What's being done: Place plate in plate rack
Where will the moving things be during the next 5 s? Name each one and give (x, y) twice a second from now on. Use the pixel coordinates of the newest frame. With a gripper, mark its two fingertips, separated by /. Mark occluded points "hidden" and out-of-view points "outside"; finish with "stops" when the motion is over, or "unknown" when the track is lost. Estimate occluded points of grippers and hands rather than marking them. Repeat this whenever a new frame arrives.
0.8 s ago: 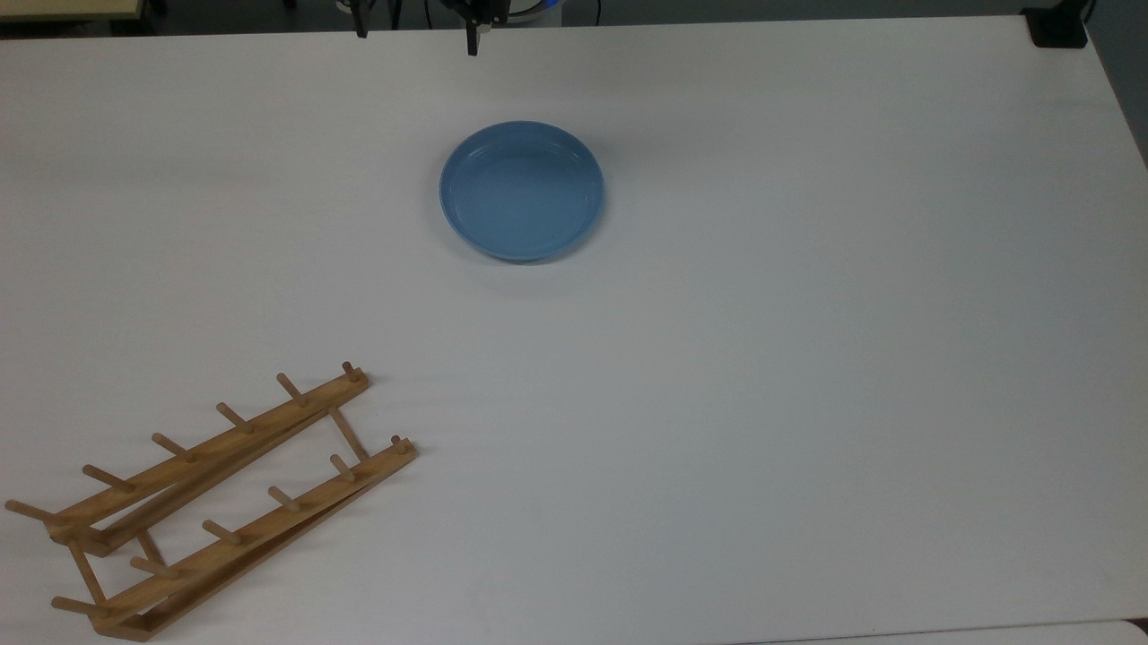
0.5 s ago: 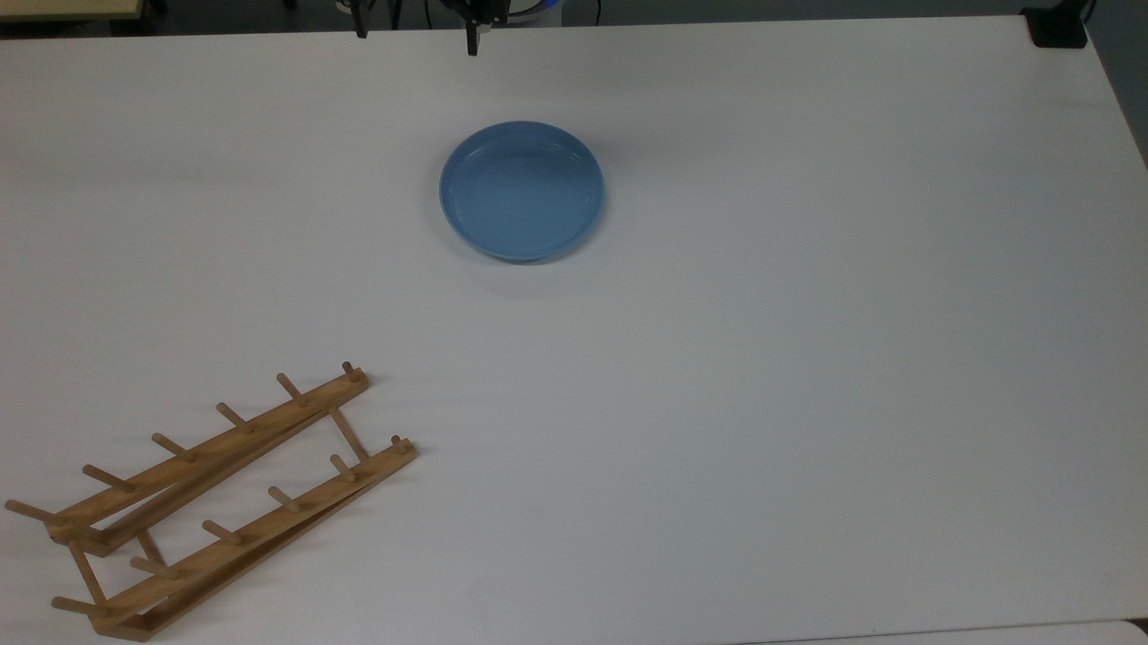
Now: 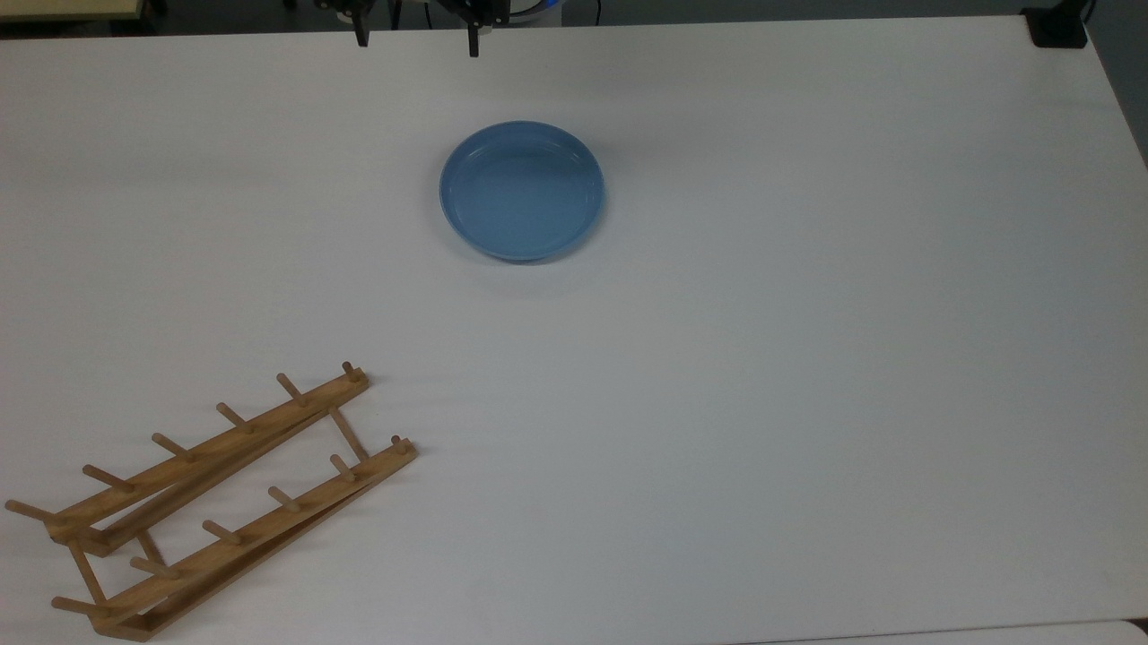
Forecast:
blue plate: (522, 192) (522, 192) (515, 192) (508, 194) (491, 211) (388, 242) (230, 305) (147, 369) (142, 402) (149, 419) (178, 442)
gripper: (369, 40)/(469, 48) (360, 105)/(448, 85) (397, 193)/(457, 172) (430, 212)/(439, 209) (412, 217)/(416, 216) (289, 207)/(295, 207) (119, 230)/(126, 232) (45, 284)/(51, 287) (58, 319)/(64, 322) (59, 335)/(65, 338) (61, 337)/(90, 353)

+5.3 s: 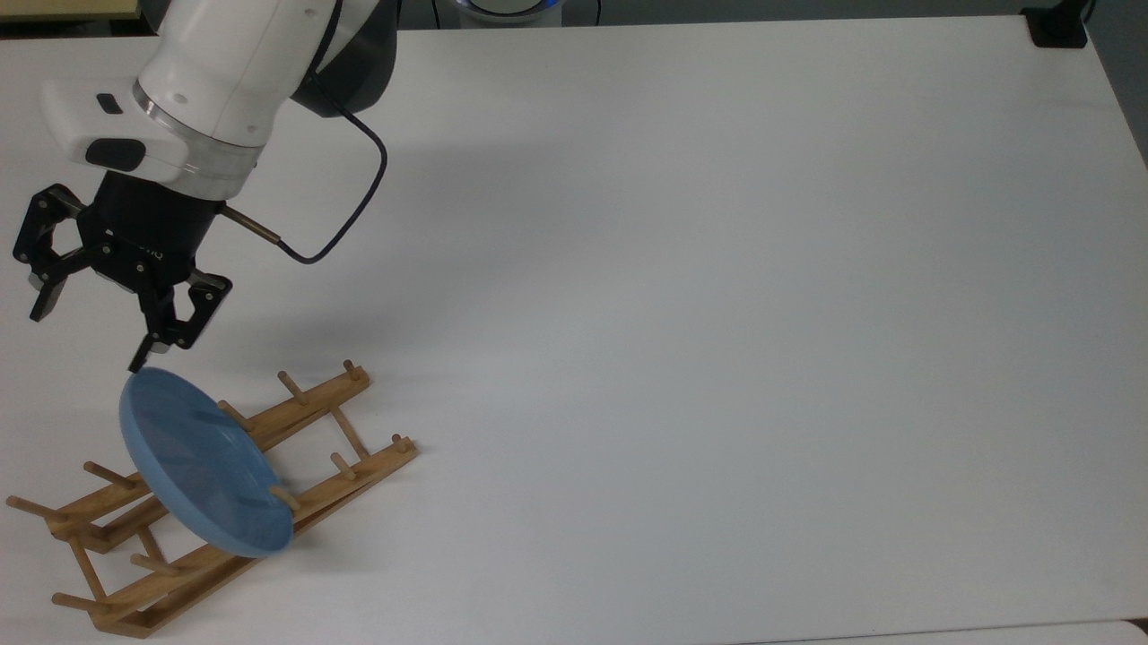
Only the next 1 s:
gripper: (44, 319)/(129, 364) (99, 321)/(202, 379) (260, 242)/(350, 297)

